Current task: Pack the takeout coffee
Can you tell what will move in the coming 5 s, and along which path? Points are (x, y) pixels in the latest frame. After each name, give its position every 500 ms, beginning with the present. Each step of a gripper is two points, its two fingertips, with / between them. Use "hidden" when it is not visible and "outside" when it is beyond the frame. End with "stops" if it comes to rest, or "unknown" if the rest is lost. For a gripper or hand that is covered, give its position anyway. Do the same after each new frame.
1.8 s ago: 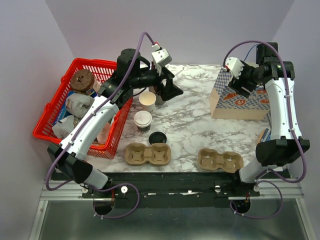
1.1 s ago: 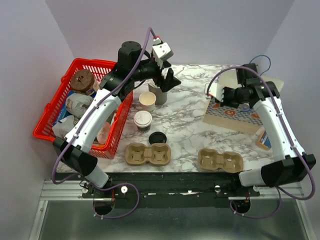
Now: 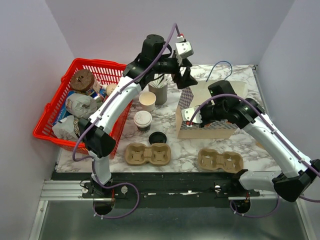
checkered paper bag with blue handles: (211, 110) (209, 112) (208, 112) (209, 112) (207, 109) (202, 104) stops
robot's left gripper: (192, 66)/(198, 82) (199, 75)/(204, 87) (200, 87)/(201, 87) (203, 84)/(203, 86) (203, 84)/(203, 84) (195, 76)/(195, 76) stops
robot's right gripper: (194, 116)/(194, 114) (194, 120)/(194, 118) (194, 119)/(194, 117) (193, 119)/(193, 117) (192, 116)/(192, 101) (208, 138)/(208, 123) (218, 165)/(217, 155) stops

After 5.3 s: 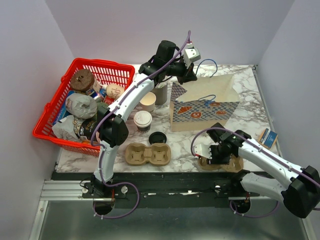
checkered paper bag with blue handles: (203, 103) (203, 104) (205, 106) (206, 109) (208, 109) (210, 110) (209, 115) (203, 120) (203, 121) (202, 122) (201, 123)
brown cardboard cup carrier: (220, 160) (218, 146) (211, 94) (205, 85) (209, 96) (211, 107) (210, 104) (210, 110) (207, 106) (205, 102) (204, 108)
robot's left gripper: (196, 78)/(196, 78) (196, 79)/(196, 79) (198, 78)/(198, 78) (198, 82)/(198, 82) (200, 83)/(200, 83) (201, 86)/(201, 86) (201, 90)/(201, 90) (199, 89)/(202, 92) (190, 73)/(196, 78) (183, 66)/(189, 72) (176, 64)/(183, 69)
robot's right gripper: (219, 163)/(218, 157) (217, 147)/(217, 141) (214, 99)/(217, 91) (207, 89)/(210, 81) (211, 99)/(212, 92) (213, 110)/(214, 103) (212, 107)/(212, 100) (209, 113)/(209, 106) (207, 113)/(206, 107) (208, 102)/(207, 96) (206, 112)/(204, 107)

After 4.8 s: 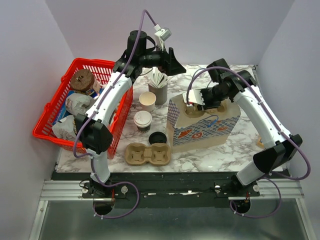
brown cardboard cup carrier: (205, 106) (203, 112) (202, 119) (202, 125) hidden hidden hidden hidden hidden hidden hidden
robot's left gripper: (179, 64)/(186, 69) (174, 65)/(181, 69) (173, 65)/(181, 69) (173, 66)/(180, 71) (173, 66)/(180, 71) (186, 79)/(191, 89) (192, 87)/(196, 98) (186, 82)/(193, 96) (154, 97)/(158, 113) (146, 107)/(149, 122) (145, 107)/(147, 122)
robot's right gripper: (204, 108)/(202, 102) (205, 117)/(203, 112) (200, 125)/(197, 121) (205, 134)/(200, 127) (206, 128)/(200, 111) (210, 114)/(213, 93) (220, 89)/(238, 71) (216, 88)/(233, 72) (212, 88)/(229, 73) (211, 90)/(226, 75) (209, 92)/(224, 76)

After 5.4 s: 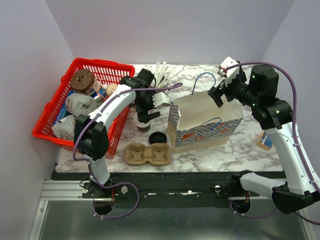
robot's right gripper: (209, 92)/(224, 76) (208, 92)/(223, 76) (207, 93)/(222, 77) (207, 93)/(221, 77) (205, 92)/(218, 76) (204, 93)/(216, 77) stops

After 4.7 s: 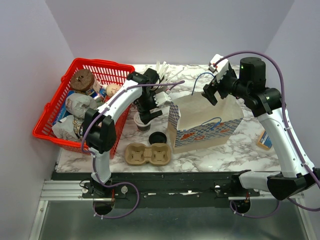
checkered paper bag with blue handles: (203, 121) (203, 121) (203, 121) (203, 121) (203, 121) (204, 121) (205, 122) (205, 121) (201, 121) (203, 126) (200, 128)
black coffee cup with white lid: (143, 121) (143, 121) (143, 121) (143, 123) (145, 124) (151, 110) (157, 96) (171, 91) (184, 109) hidden hidden
robot's left gripper: (143, 111)/(147, 124) (143, 112)/(147, 125) (144, 113)/(148, 125) (143, 114)/(147, 127) (145, 114)/(149, 126) (141, 109)/(147, 121) (146, 85)/(153, 100) (158, 78)/(164, 96) (176, 100)/(175, 120) (186, 104)/(181, 123) (190, 114)/(184, 130)
robot's right gripper: (202, 93)/(215, 77) (202, 93)/(215, 77) (202, 93)/(215, 77) (210, 78)/(224, 61) (212, 97)/(217, 78) (207, 100)/(209, 85) (207, 96)/(207, 96) (212, 96)/(212, 96) (214, 98)/(214, 98) (214, 102)/(214, 102) (215, 100)/(215, 100)

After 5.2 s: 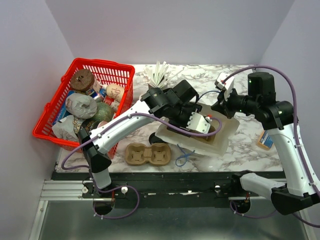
checkered paper bag with blue handles: (198, 128) (198, 127) (196, 132) (193, 132) (192, 132) (191, 134) (190, 136) (189, 133) (192, 132) (194, 126) (195, 123)
brown cardboard cup carrier: (195, 130) (195, 130) (193, 133) (189, 137) (187, 138) (187, 141) (187, 142) (189, 139) (194, 133) (196, 131) (197, 130)
robot's left gripper: (188, 114)/(181, 130) (187, 112)/(181, 127) (187, 115)/(180, 130) (185, 116)/(177, 130) (183, 118)/(175, 131) (182, 123)/(175, 136) (184, 124)/(177, 137) (180, 120)/(174, 133) (184, 114)/(179, 129) (186, 110)/(182, 125) (187, 99)/(186, 115)
robot's right gripper: (212, 107)/(212, 107) (212, 108)/(212, 108) (210, 112)/(210, 112) (207, 113)/(207, 113) (206, 113)/(206, 113) (204, 116)/(204, 116) (204, 115)/(204, 115) (204, 111)/(204, 111) (205, 109)/(205, 109) (206, 108)/(206, 108) (211, 104)/(211, 104)

